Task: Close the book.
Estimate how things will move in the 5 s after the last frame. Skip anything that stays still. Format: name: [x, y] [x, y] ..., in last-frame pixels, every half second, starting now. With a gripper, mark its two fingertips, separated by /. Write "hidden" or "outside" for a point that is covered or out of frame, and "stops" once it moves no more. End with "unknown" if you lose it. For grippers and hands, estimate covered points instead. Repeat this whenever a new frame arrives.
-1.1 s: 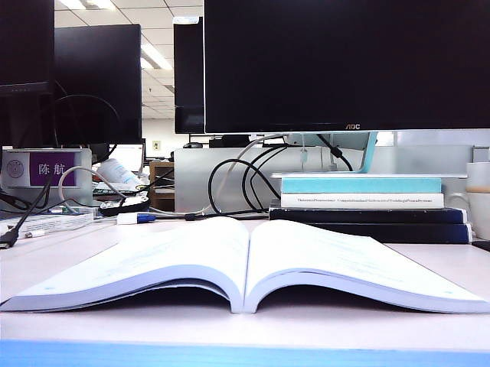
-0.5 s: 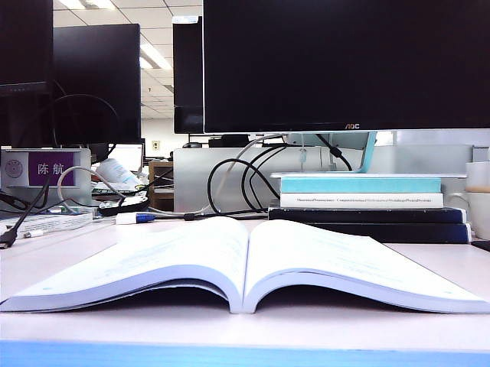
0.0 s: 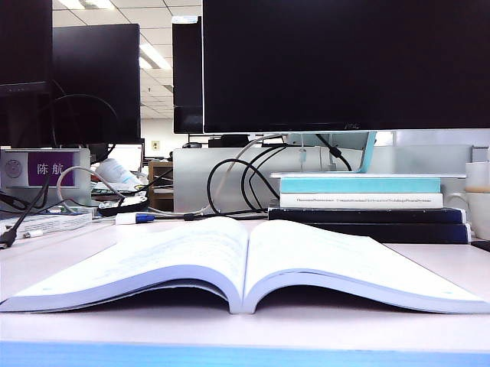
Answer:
blue paperback book: [247, 265] [247, 265] [247, 265] [247, 265] [247, 265] [245, 264] [237, 259] [246, 249] [253, 240] [257, 238] [269, 236]
robot's left gripper: outside [43, 66]/[43, 66] [136, 119]/[136, 119] [176, 235]/[176, 235] [196, 309]/[196, 309] [195, 314]/[195, 314] [183, 290]/[183, 290] [212, 234]/[212, 234] [229, 219]/[229, 219] [235, 217]/[235, 217] [237, 216]/[237, 216]
robot's right gripper: outside [476, 39]/[476, 39] [433, 81]/[433, 81] [394, 99]/[394, 99] [359, 134]/[359, 134] [357, 133]/[357, 133] [357, 133]/[357, 133] [359, 134]/[359, 134] [361, 192]/[361, 192] [316, 222]/[316, 222] [333, 259]/[333, 259]

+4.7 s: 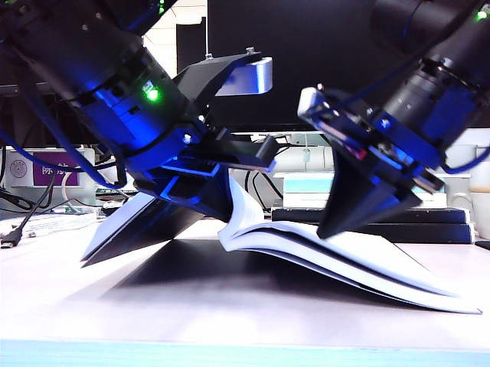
blue paperback book: [259, 238] [276, 234] [297, 231] [317, 233] [327, 245] [340, 246] [343, 257] [345, 269] stops
robot's left gripper: [236, 216]/[236, 216] [254, 203]/[254, 203] [265, 192]/[265, 192] [243, 104]/[243, 104] [238, 123]/[238, 123] [234, 121]/[234, 121] [176, 26]/[176, 26] outside outside outside outside
robot's right gripper: [317, 240]/[317, 240] [338, 273]/[338, 273] [337, 287]/[337, 287] [330, 291]/[330, 291] [363, 272]/[363, 272] [372, 178]/[372, 178] [399, 141]/[399, 141] [435, 101]/[435, 101] [459, 13]/[459, 13] outside outside

